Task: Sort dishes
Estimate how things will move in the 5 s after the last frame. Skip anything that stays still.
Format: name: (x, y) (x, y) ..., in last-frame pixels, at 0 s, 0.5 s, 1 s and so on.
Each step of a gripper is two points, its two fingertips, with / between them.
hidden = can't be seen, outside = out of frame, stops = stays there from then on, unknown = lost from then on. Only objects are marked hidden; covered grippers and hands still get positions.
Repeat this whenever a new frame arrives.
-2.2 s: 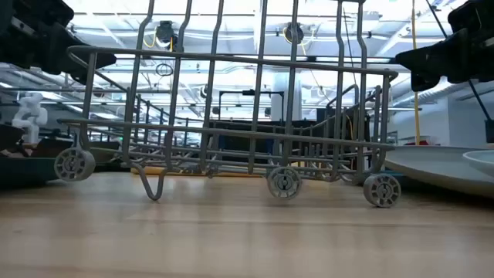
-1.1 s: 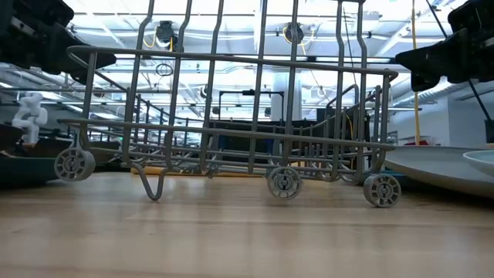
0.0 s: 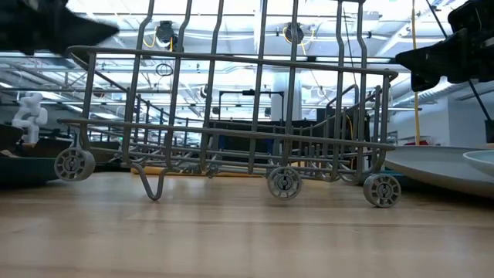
robot's left gripper: (120, 26)/(120, 26) outside outside outside outside outside (314, 18)/(315, 0) (322, 62)/(324, 49) (327, 66)/(329, 53) (353, 30)/(354, 16) (380, 41)/(385, 31)
robot's right gripper: (398, 57)/(397, 58) (398, 57)/(397, 58) (398, 58)/(397, 58) (398, 57)/(397, 58) (399, 38)/(399, 38) (400, 27)/(400, 28) (401, 25)/(400, 26) (406, 22)/(404, 24) (408, 18)/(401, 26) outside outside

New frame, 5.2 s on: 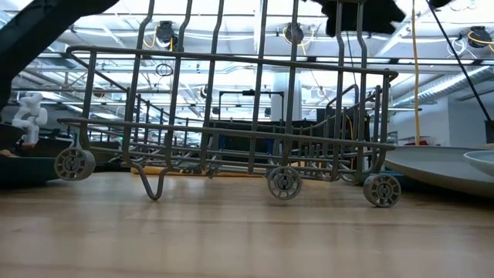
robot's left gripper: (395, 28)/(403, 17) (426, 30)/(440, 13) outside outside outside outside outside outside outside outside outside
robot's right gripper: outside outside outside outside outside outside outside outside (366, 21)/(358, 33) (360, 45)/(359, 46) (351, 68)/(351, 68)

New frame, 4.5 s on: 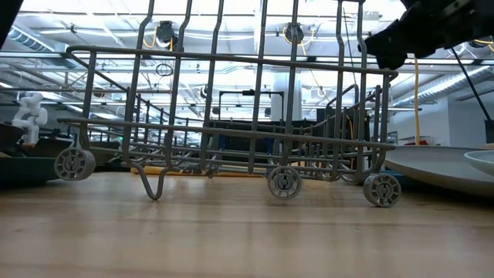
grey wire dish rack: (229, 110) (229, 110) (229, 110) (229, 110) (229, 110) (224, 112) (219, 114) (235, 118) (251, 120) (258, 118) (259, 118)
robot's right gripper: (360, 45)/(359, 46) (351, 68)/(351, 68) (340, 30)/(335, 36) outside/(338, 20) (324, 10)/(306, 35) (288, 49)/(288, 49) (281, 62)/(281, 62) (282, 73)/(282, 73) (305, 74)/(305, 74) (310, 65)/(306, 72) (312, 31)/(303, 47)

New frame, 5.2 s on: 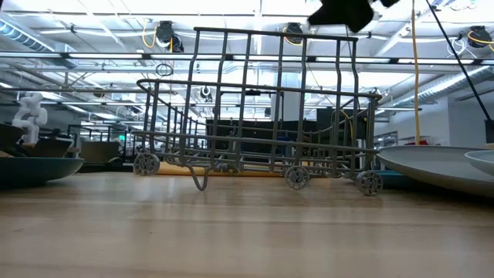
small pale green plate: (485, 162) (485, 162) (485, 162) (485, 162) (485, 162) (485, 162) hidden hidden (477, 160) (475, 123) (470, 54)
robot's left gripper: outside outside outside outside (482, 123)/(454, 151) outside/(477, 161) outside outside outside outside outside
robot's right gripper: outside/(312, 18) outside outside outside outside outside outside outside outside outside outside

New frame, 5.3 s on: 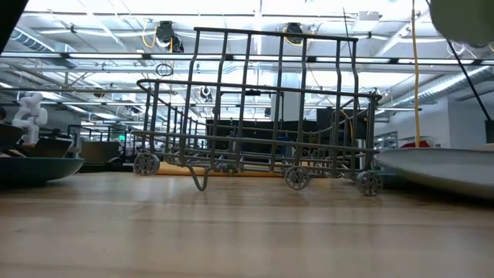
small pale green plate: (468, 12) (413, 3) hidden (281, 3) (277, 34) (270, 37) (268, 59) (266, 86) (264, 89) (268, 105) (273, 108)
robot's left gripper: outside outside outside outside outside (225, 3)/(225, 3) outside (233, 47)/(233, 47) (228, 53)/(228, 53) (233, 76)/(233, 76) (234, 83)/(232, 79)

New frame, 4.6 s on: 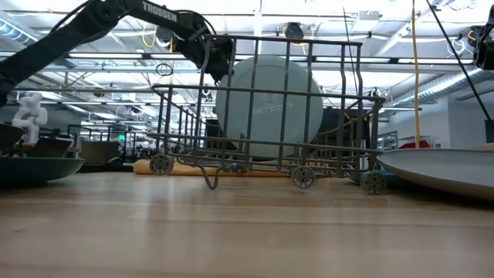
small pale green plate: (269, 109) (274, 108) (275, 108) (274, 111) (272, 118) (272, 119) stops
robot's left gripper: (233, 77)/(233, 77) (234, 84)/(232, 80) (234, 79)/(232, 75) (237, 76)/(236, 72) (233, 87)/(232, 84) (232, 80)/(231, 76) (235, 40)/(234, 37) outside outside (465, 87)/(458, 107) (479, 134)/(465, 166)

